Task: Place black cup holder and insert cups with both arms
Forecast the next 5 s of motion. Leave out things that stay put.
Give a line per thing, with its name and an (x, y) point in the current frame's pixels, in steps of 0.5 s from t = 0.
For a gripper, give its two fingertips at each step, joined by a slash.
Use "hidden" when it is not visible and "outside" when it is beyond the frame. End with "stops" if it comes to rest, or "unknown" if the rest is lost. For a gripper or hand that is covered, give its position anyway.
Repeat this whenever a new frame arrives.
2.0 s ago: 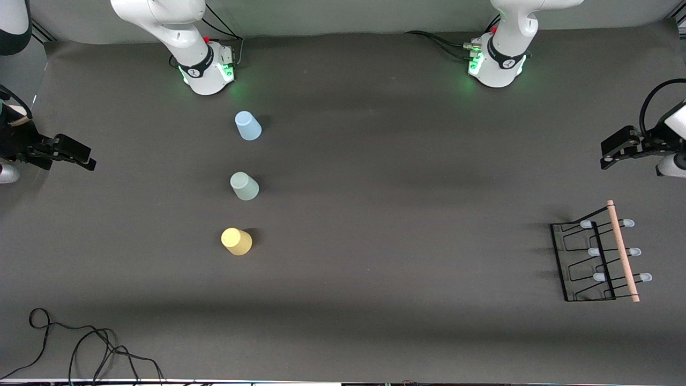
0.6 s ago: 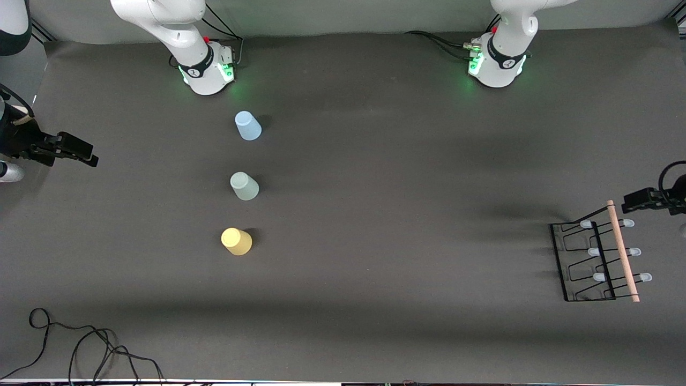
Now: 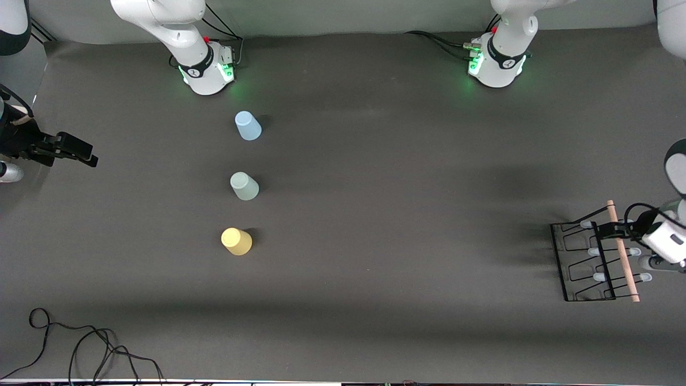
black wire cup holder with wooden handle: (598, 256) (569, 245) (541, 234) (465, 207) (385, 182) (346, 174) stops
robot's left gripper: (601, 236)/(631, 237) (605, 244)/(617, 244) (578, 236)/(585, 237) (473, 194)/(480, 194) (379, 153)/(385, 153) (335, 156)/(340, 156) (338, 160)/(343, 160) (338, 160)/(344, 160) (333, 161)/(344, 161) (357, 165)/(370, 164) (481, 177)/(497, 176)
robot's right gripper: (55, 163)/(95, 163) (55, 163)/(95, 163) (55, 163)/(95, 163) (54, 163)/(95, 163) (54, 163)/(94, 163) (54, 163)/(94, 163) (54, 162)/(94, 163) (60, 158)/(99, 158) (113, 161)/(146, 163) (187, 161)/(218, 164) (200, 167)/(228, 170)

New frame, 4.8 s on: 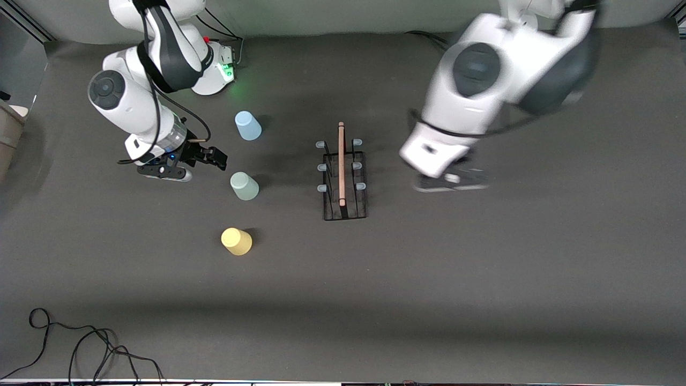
pale green cup: (244, 186) (244, 186) (243, 186) (243, 185) (250, 173) (271, 157) (306, 139) (315, 143) (320, 149) stops
robot's left gripper: (422, 170)/(436, 169) (540, 181)/(573, 180) (603, 170)/(651, 168) (607, 162)/(655, 161) (608, 171)/(656, 170) (602, 172)/(649, 171) (596, 172)/(642, 173) (596, 174)/(642, 175) (591, 175)/(636, 176) (581, 174)/(625, 176) (581, 174)/(626, 175)
robot's right gripper: (195, 164)/(223, 167) (209, 172)/(236, 175) (224, 179)/(249, 183) (231, 182)/(250, 185) (230, 177)/(248, 181) (265, 147)/(283, 155) (298, 128)/(316, 137) (310, 133)/(327, 142) (311, 140)/(328, 149) (307, 138)/(331, 151) (297, 148)/(322, 160)

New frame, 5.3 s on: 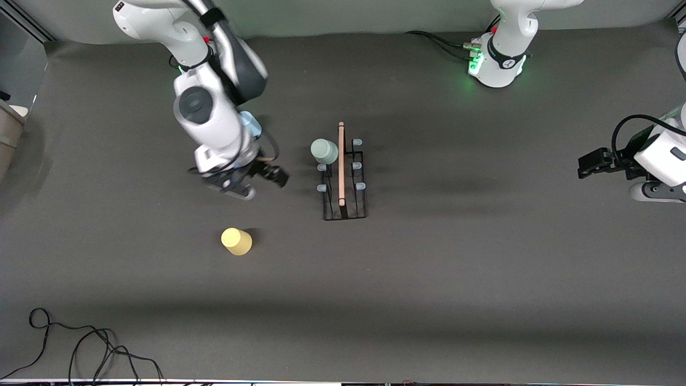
yellow cup: (237, 241) (237, 241) (237, 241) (237, 241) (237, 241) (238, 240) (246, 232) (277, 209) (307, 194) (320, 194) (324, 195)
robot's left gripper: (582, 174)/(626, 175) (582, 175)/(626, 176) (579, 176)/(624, 178) (580, 179)/(625, 181) (581, 185)/(627, 187) (584, 191)/(629, 192) (587, 190)/(633, 192) (587, 173)/(634, 175) (584, 171)/(631, 173) stops
robot's right gripper: (254, 175)/(282, 185) (203, 207)/(231, 212) (210, 223)/(238, 229) (212, 232)/(239, 238) (214, 236)/(240, 242) (222, 238)/(243, 243) (226, 229)/(245, 233) (259, 205)/(279, 212) (296, 187)/(316, 195) (308, 186)/(328, 193) (313, 191)/(333, 198)

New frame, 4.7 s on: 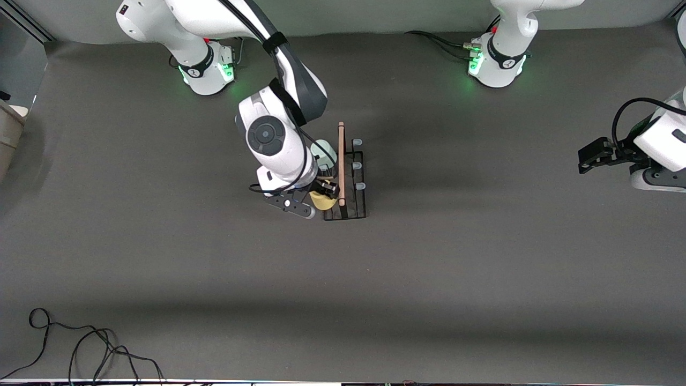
robot's right gripper: (311, 189)/(331, 196) (309, 191)/(336, 200) (290, 193)/(319, 203) (200, 182)/(232, 189) (112, 177)/(149, 182) (66, 179)/(107, 181) (69, 179)/(110, 180) (66, 182)/(106, 180) (59, 170)/(100, 167) (65, 166)/(106, 163) (64, 172)/(105, 169)

